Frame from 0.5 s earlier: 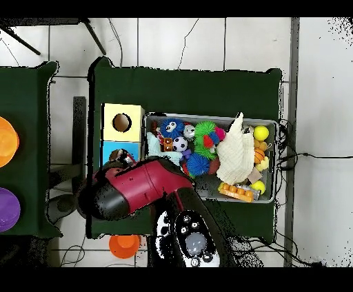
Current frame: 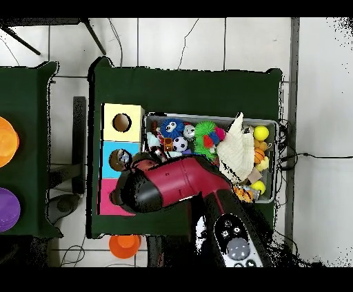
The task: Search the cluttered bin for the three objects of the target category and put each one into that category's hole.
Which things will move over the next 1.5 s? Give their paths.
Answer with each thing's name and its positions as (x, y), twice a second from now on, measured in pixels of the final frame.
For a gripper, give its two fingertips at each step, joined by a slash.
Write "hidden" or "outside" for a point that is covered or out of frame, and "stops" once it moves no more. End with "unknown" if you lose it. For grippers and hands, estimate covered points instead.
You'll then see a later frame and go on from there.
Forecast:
gripper: (151, 150)/(151, 150) (170, 149)/(170, 149) (187, 149)/(187, 149) (219, 145)/(219, 145)

